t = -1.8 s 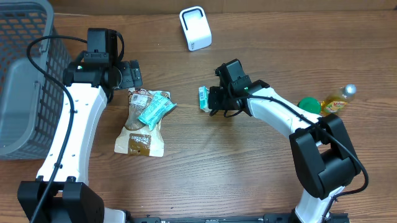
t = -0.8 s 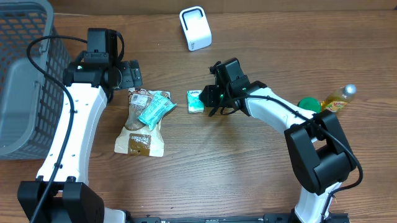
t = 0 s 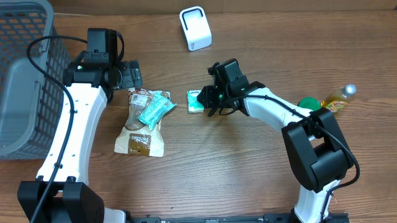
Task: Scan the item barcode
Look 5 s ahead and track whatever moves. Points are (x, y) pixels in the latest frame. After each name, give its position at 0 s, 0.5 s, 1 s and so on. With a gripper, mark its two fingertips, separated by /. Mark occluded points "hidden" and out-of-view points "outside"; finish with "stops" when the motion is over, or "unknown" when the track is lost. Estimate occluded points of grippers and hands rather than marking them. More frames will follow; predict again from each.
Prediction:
small teal tissue pack: (196, 101) (196, 101) (196, 101) (196, 101) (196, 101) (195, 101) (207, 95) (219, 89) (228, 90) (231, 96) (228, 92)
robot's right gripper: (200, 99)/(206, 99) (199, 99)/(206, 99) (198, 99)/(207, 99) (198, 99)/(207, 99) (198, 100)/(206, 100) (198, 102)/(204, 102) (202, 104)/(202, 104) (227, 83)/(227, 83) (236, 86)/(236, 86) (241, 93)/(241, 93) (237, 94)/(237, 94)

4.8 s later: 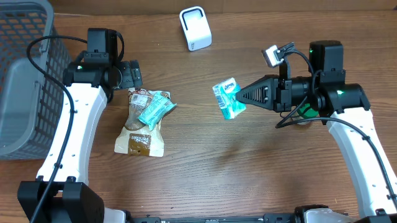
small teal tissue pack: (229, 98) (226, 82) (223, 66) (218, 45) (212, 12) hidden hidden hidden hidden (210, 53) (210, 66)
robot's right gripper: (238, 95)/(238, 95) (236, 93)/(236, 93) (224, 98)/(224, 98) (230, 36)/(230, 36) (217, 17)/(217, 17) (200, 15)/(200, 15) (198, 14)/(198, 14) (198, 23)/(198, 23) (208, 12)/(208, 12) (229, 39)/(229, 39) (241, 95)/(242, 95)

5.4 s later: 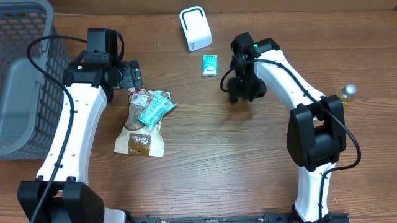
small teal tissue pack: (210, 66) (210, 66) (213, 68) (230, 81) (249, 103) (252, 105) (252, 105) (263, 106) (277, 107) (286, 107) (285, 106)
robot's right gripper: (232, 101)/(248, 97) (214, 58)/(234, 58) (207, 63)/(226, 63) (231, 84)/(250, 84) (246, 104)/(266, 104) (241, 90)/(247, 91) (225, 98)/(229, 98) (249, 103)/(253, 103) (266, 102)/(278, 103) (244, 96)/(261, 99) (192, 104)/(210, 106)

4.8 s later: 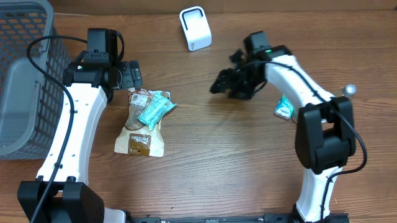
robot's right gripper: (210, 93)/(225, 97) (175, 109)/(196, 109) (165, 112)/(187, 111) (164, 110)/(187, 108) (167, 106)/(186, 106) (170, 101)/(190, 105) (171, 101)/(190, 105) (170, 100)/(190, 104) (170, 100)/(190, 104) (168, 103)/(188, 106) (167, 107)/(187, 109)

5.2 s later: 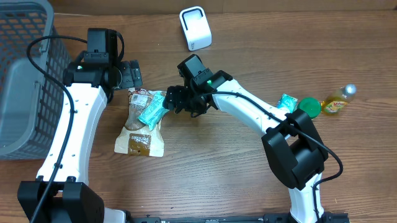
robot's right gripper: (166, 106)/(186, 108) (166, 105)/(186, 107) (167, 104)/(184, 107) (162, 107)/(179, 114) (155, 105)/(172, 112) (156, 106)/(171, 112) (158, 109)/(174, 116) (159, 107)/(175, 115) (157, 105)/(178, 116) stops

